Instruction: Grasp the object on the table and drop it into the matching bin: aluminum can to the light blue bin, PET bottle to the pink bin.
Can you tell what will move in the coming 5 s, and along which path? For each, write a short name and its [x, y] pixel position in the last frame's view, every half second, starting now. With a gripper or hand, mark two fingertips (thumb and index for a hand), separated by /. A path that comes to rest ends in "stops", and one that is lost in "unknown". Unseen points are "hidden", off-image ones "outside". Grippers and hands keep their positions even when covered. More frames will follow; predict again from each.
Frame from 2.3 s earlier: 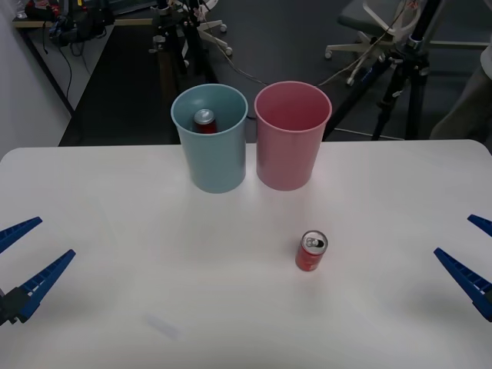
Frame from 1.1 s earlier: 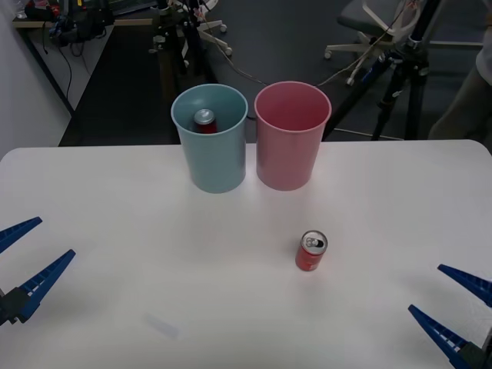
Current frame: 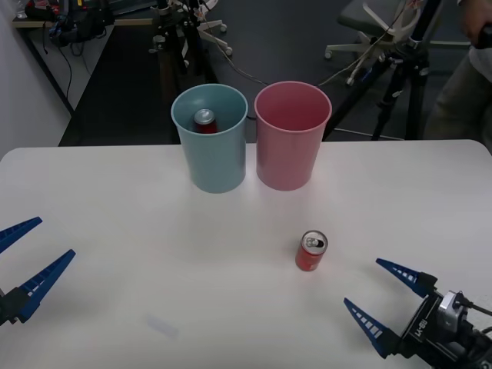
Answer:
red aluminum can: [311, 251] [311, 251] [311, 251] [311, 251] [311, 251] [310, 251] [309, 251] [307, 250] [304, 239] [302, 215] [295, 187]
hand on the left: [487, 25]/[476, 44] [484, 22]/[470, 42] [480, 18]/[464, 40] [476, 16]/[461, 37] [472, 13]/[458, 35] [470, 12]/[456, 33] [469, 11]/[456, 31] [469, 11]/[455, 30] [472, 4]/[458, 21] outside outside
hand on the right: outside outside [485, 42]/[488, 55] [482, 38]/[487, 53] [478, 35]/[485, 51] [477, 33]/[484, 50] [476, 33]/[483, 50] [476, 32]/[483, 49] [478, 27]/[485, 43] [482, 14]/[488, 28] outside
robot's right gripper: [350, 301]/[379, 264] [323, 293]/[353, 257] [308, 281]/[339, 248] [297, 270]/[328, 239] [289, 262]/[321, 233] [283, 255]/[315, 227] [288, 250]/[310, 232] [297, 242]/[299, 240] [293, 233]/[295, 231] [289, 207]/[291, 205] [282, 174]/[285, 172]

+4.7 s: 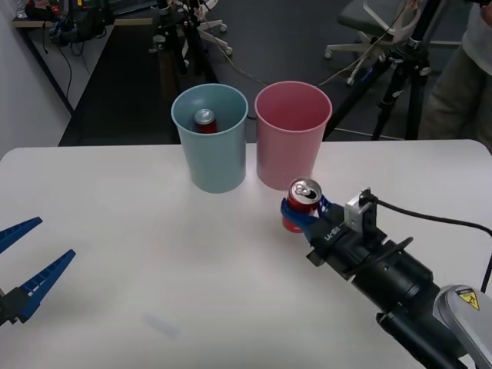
red aluminum can: [301, 206] [291, 177] [276, 141] [255, 98] [228, 70] [214, 66] [214, 89] [216, 114] [220, 126] [225, 137] [225, 138]
robot's right gripper: [288, 195]/[291, 193] [278, 165]/[281, 163] [264, 129]/[267, 127] [244, 84]/[247, 83] [217, 56]/[221, 55] [205, 54]/[209, 53] [204, 59]/[207, 58] [191, 62]/[220, 54] [182, 64]/[228, 51] [182, 61]/[229, 48] [194, 63]/[241, 49]

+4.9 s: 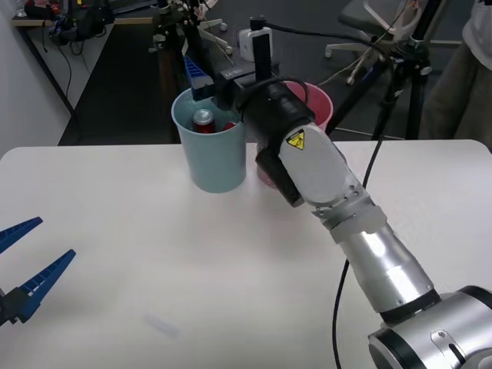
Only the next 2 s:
robot's right gripper: [189, 59]/[237, 45] [243, 99]/[288, 80] [327, 153]/[366, 123] [401, 208]/[437, 175] [446, 235]/[483, 200]

